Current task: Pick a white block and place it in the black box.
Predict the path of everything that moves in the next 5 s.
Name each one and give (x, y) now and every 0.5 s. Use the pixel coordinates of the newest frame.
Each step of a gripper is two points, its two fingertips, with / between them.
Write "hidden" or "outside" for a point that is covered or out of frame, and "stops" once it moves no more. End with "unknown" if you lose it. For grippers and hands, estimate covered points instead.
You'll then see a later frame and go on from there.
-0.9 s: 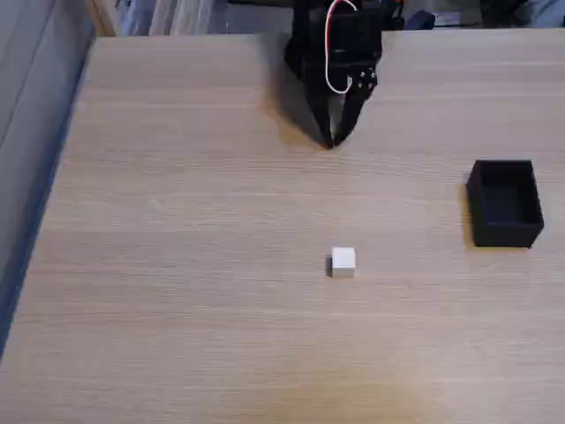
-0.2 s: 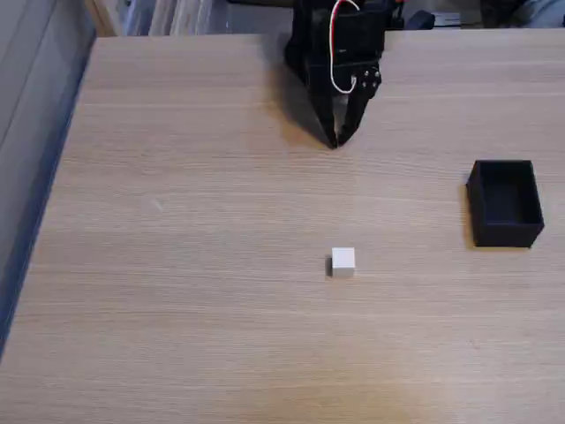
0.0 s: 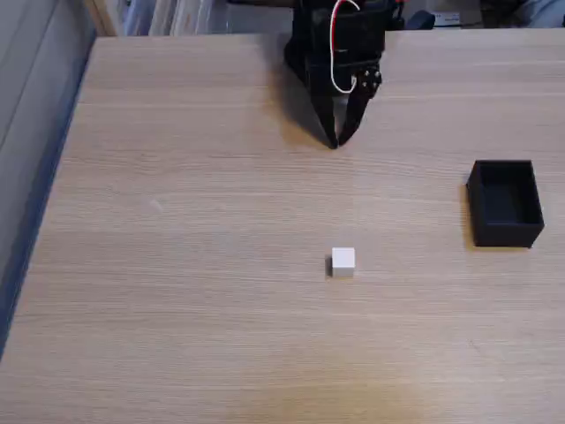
white block: (343, 262) (343, 262) (343, 262) (343, 262) (343, 262) (343, 262) (343, 262) (343, 262) (345, 251) (348, 232) (407, 186)
gripper: (338, 144)/(338, 144) (336, 144)/(336, 144) (333, 144)/(333, 144) (337, 132)/(338, 132) (335, 168)/(367, 167) (325, 207)/(364, 207) (319, 234)/(359, 234) (318, 259)/(359, 259) (319, 267)/(342, 268) (321, 258)/(337, 258) (395, 186)/(411, 182)

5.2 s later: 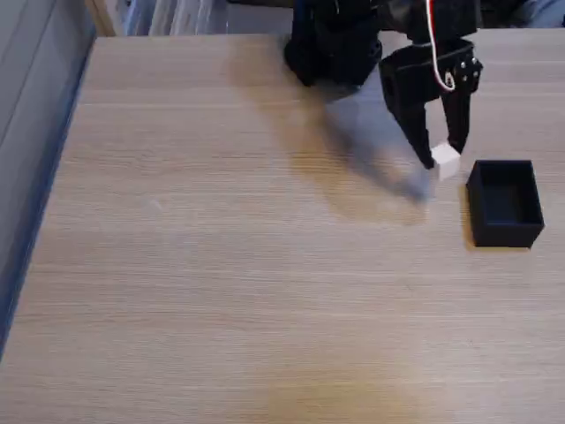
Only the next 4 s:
white block: (446, 161) (467, 178) (487, 196) (506, 210) (511, 209) stops
gripper: (434, 169)/(449, 164) (473, 169)/(486, 162) (504, 187)/(518, 180) (503, 192)/(531, 179) (392, 169)/(393, 168) (324, 153)/(324, 153) (324, 146)/(324, 146) stops

